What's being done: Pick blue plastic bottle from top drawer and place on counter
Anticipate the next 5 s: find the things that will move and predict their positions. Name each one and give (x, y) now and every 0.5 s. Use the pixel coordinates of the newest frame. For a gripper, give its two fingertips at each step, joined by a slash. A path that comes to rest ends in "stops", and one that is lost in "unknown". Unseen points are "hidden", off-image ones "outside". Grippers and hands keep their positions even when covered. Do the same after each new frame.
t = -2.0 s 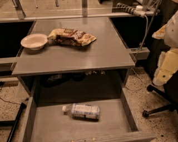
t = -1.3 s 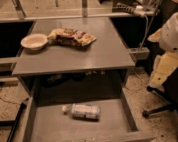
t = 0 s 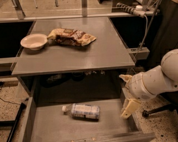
clear plastic bottle with blue label: (82, 111) (82, 111) (82, 111) (82, 111) (82, 111) (82, 111) (82, 111) (82, 111) (83, 110) (85, 110) (87, 110)
white gripper with yellow fingers: (120, 76)/(123, 117) (117, 79)/(120, 119) (109, 87)/(111, 127) (101, 92)/(102, 130) (94, 90)/(93, 127) (93, 92)/(91, 128) (92, 94)/(89, 129) (91, 98)/(87, 124) (89, 102)/(87, 118) (92, 102)/(90, 119) (95, 101)/(93, 120)

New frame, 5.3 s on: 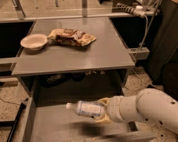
clear plastic bottle with blue label: (88, 110) (96, 89) (103, 64) (105, 61) (104, 55) (105, 43) (103, 39) (101, 39) (101, 42) (103, 46) (104, 48)
white gripper with yellow fingers: (97, 101)/(95, 120) (106, 81)/(104, 100) (114, 55)/(112, 75) (115, 52)/(112, 72) (115, 47)/(112, 67) (115, 35)/(111, 53) (112, 32)/(108, 48) (109, 33)/(105, 48) (109, 36)/(105, 50) (111, 40)/(106, 53) (112, 42)/(108, 55)

